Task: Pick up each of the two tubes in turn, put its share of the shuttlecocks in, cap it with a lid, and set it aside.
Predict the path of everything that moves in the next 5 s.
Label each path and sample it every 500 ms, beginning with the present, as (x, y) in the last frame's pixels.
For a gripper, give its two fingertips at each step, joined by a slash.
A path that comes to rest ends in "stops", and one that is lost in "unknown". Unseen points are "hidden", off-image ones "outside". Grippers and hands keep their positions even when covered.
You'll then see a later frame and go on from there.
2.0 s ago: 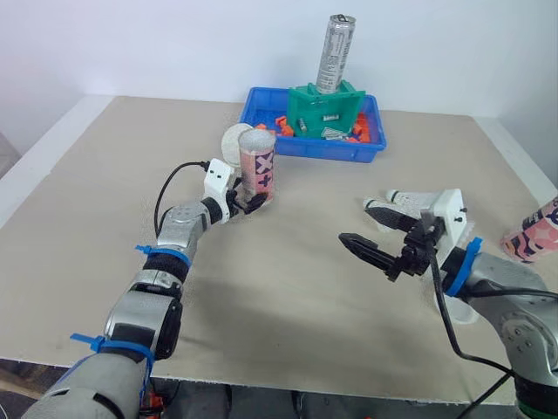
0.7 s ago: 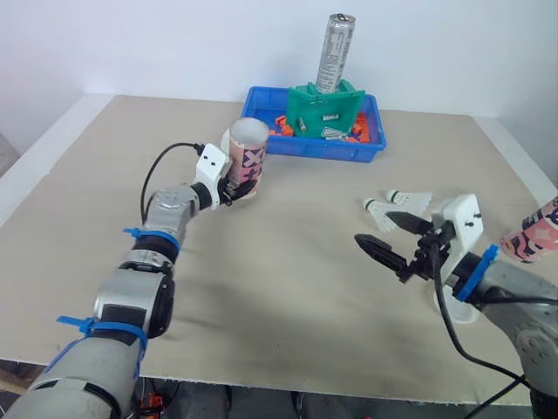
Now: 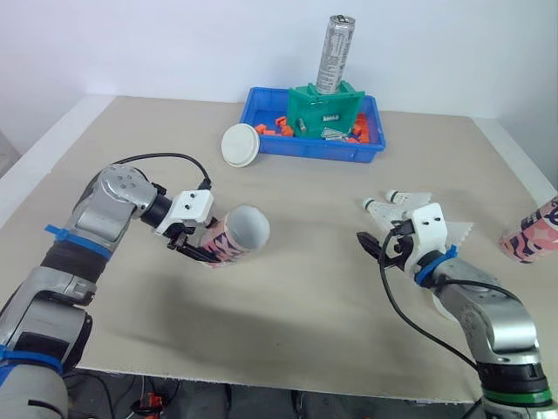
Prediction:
pink patterned tube: (234, 237) (233, 239) (232, 242) (233, 243) (236, 242) (239, 242) (241, 243) stops
white shuttlecock: (384, 213) (358, 207) (332, 201) hidden hidden hidden hidden hidden hidden hidden hidden
white shuttlecock: (449, 232) hidden hidden hidden hidden (460, 239) (461, 238) (461, 237) (437, 198) (412, 158) (308, 206)
white shuttlecock: (410, 202) hidden hidden hidden hidden (420, 208) (421, 208) (423, 209) (423, 209) (423, 209) hidden
translucent round lid: (457, 304) (457, 304) (457, 304) (459, 306) (463, 310) (465, 312) stops
left gripper: (221, 260)/(229, 230) (220, 264)/(229, 233) (219, 269)/(229, 237) (221, 270)/(230, 238) (224, 269)/(233, 237) (227, 269)/(235, 237) (228, 270)/(237, 238) stops
right gripper: (357, 233)/(389, 221) (338, 225)/(359, 215) (320, 216)/(329, 210) (315, 211)/(321, 195) (319, 209)/(326, 173) (342, 213)/(355, 173) (396, 230)/(418, 206) (450, 246)/(480, 238) (432, 212)/(451, 207) (413, 179)/(423, 175) (318, 222)/(322, 216)

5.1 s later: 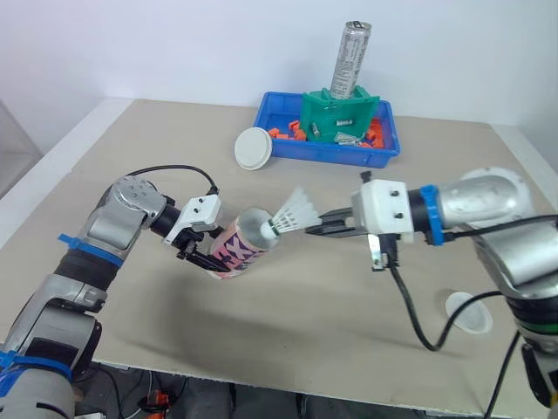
white shuttlecock: hidden hidden hidden (423, 209) (423, 209) (401, 202) (347, 186) (282, 222) (259, 232) (259, 232) hidden
right gripper: (304, 230)/(308, 223) (284, 248)/(276, 214) (373, 234)/(382, 214) (422, 223)/(439, 213) (412, 217)/(423, 211) (387, 210)/(393, 206) (337, 202)/(343, 197) (280, 240)/(281, 233) (282, 235)/(271, 189) (269, 230)/(267, 224) (242, 247)/(239, 242)

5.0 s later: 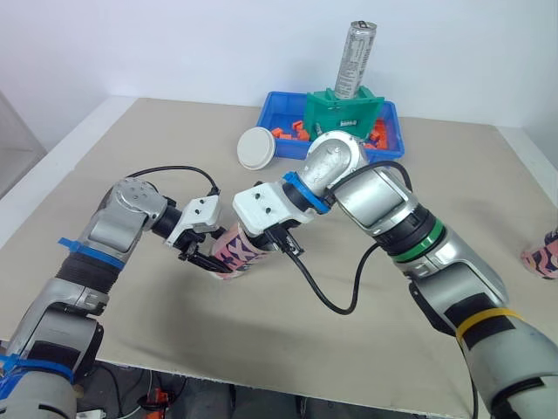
pink patterned tube: (247, 244) (251, 242) (286, 236) (317, 252) (310, 253) stops
white shuttlecock: hidden hidden (291, 217) (322, 233) (314, 233) (312, 231) (310, 229) (312, 230) hidden hidden hidden
translucent round lid: hidden hidden (472, 319) (464, 307) (464, 307) (449, 288) (435, 269) (384, 216) (327, 224) (315, 221) (315, 224)
left gripper: (234, 271)/(242, 239) (239, 270)/(247, 238) (281, 267)/(282, 235) (318, 284)/(314, 255) (310, 285)/(307, 256) (308, 282)/(305, 254) stops
right gripper: (242, 247)/(239, 242) (271, 234)/(268, 227) (402, 210)/(400, 189) (457, 298)/(450, 265) (447, 299)/(446, 270) (437, 277)/(437, 258) (427, 254)/(428, 246) (373, 196)/(376, 189) (314, 206)/(312, 201) (300, 204)/(298, 199) (301, 209)/(299, 203)

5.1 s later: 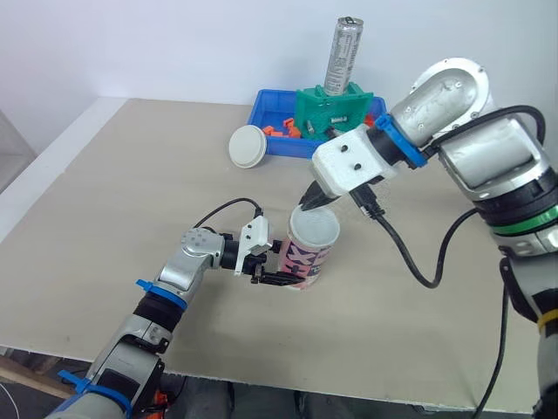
pink patterned tube: (309, 249) (306, 248) (304, 248) (302, 246) (301, 244) (301, 243) (298, 240) (298, 239) (294, 239) (306, 228) (421, 191)
translucent round lid: (315, 225) (311, 226) (308, 226) (306, 223) (304, 221) (304, 219) (300, 216) (302, 216) (296, 216) (309, 203) (436, 162)
left gripper: (307, 279)/(306, 251) (305, 279)/(304, 250) (303, 278)/(301, 249) (302, 276)/(301, 248) (302, 275)/(300, 246) (301, 274)/(300, 244) (284, 270)/(286, 234) (247, 256)/(246, 218) (234, 261)/(231, 222) (241, 251)/(235, 212) (292, 228)/(283, 187)
right gripper: (302, 210)/(299, 204) (302, 220)/(290, 197) (302, 227)/(283, 196) (299, 230)/(288, 213) (302, 226)/(297, 216) (328, 209)/(323, 180) (342, 252)/(346, 210) (318, 270)/(325, 230) (285, 267)/(293, 234) (284, 248)/(292, 222) (390, 200)/(412, 183)

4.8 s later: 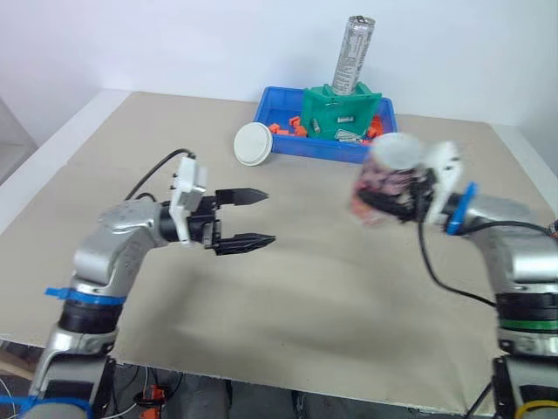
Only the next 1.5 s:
pink patterned tube: (387, 180) (472, 207) (477, 206) (469, 207)
translucent round lid: (398, 151) (492, 179) (501, 176) (494, 181)
left gripper: (276, 238)/(269, 195) (315, 213)/(303, 176) (321, 215)/(309, 177) (282, 230)/(267, 202)
right gripper: (357, 194)/(376, 175) (439, 209)/(466, 195) (433, 223)/(466, 209) (437, 266)/(465, 253)

